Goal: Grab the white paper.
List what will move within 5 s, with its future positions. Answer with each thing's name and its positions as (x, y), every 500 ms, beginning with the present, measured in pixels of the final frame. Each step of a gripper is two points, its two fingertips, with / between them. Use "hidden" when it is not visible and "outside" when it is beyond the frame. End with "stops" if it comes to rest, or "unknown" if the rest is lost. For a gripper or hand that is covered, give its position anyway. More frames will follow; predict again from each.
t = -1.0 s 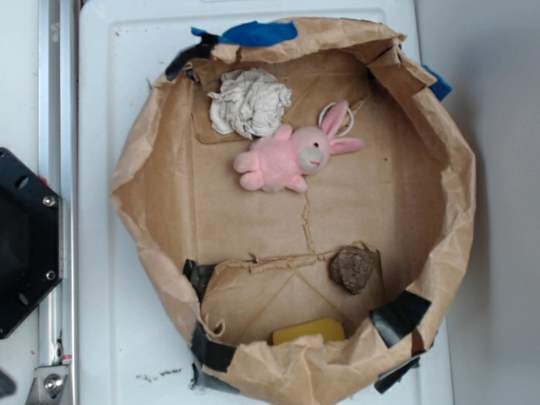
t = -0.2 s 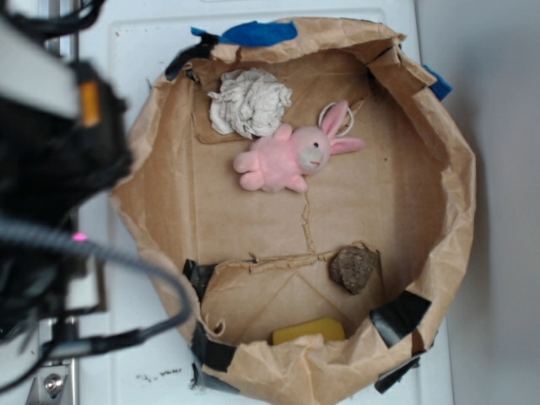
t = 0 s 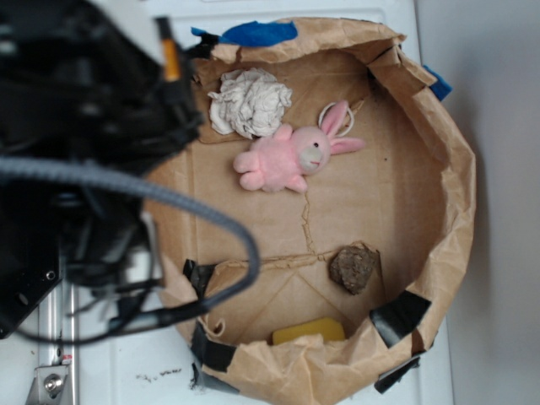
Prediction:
robot's right gripper: (130, 130)/(145, 258) (195, 136)/(245, 242) (230, 124)/(293, 204) (263, 107)/(321, 177) (263, 106)/(321, 176) (252, 141)/(317, 195) (240, 179)/(310, 229) (228, 125)/(301, 162) (254, 88)/(327, 118) (258, 73)/(333, 100) (275, 70)/(351, 95)

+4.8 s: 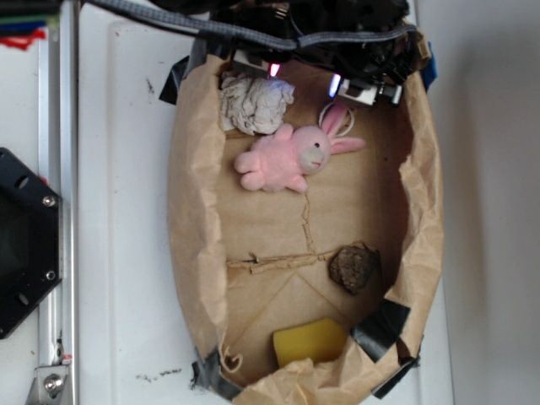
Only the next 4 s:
crumpled white paper: (253, 101) (253, 101) (251, 102) (251, 102) (254, 99) (239, 117) (226, 132) (255, 137) (272, 172)
pink plush bunny: (292, 156) (292, 156) (292, 156) (292, 155) (290, 152) (280, 170) (270, 185) (269, 191) (266, 181)
robot's right gripper: (272, 69)/(348, 94) (273, 73)/(348, 97) (240, 94)/(314, 120) (236, 93)/(309, 119) (238, 93)/(306, 117) (225, 109)/(276, 126) (212, 130)/(254, 143) (246, 133)/(283, 160) (285, 163)/(305, 215)

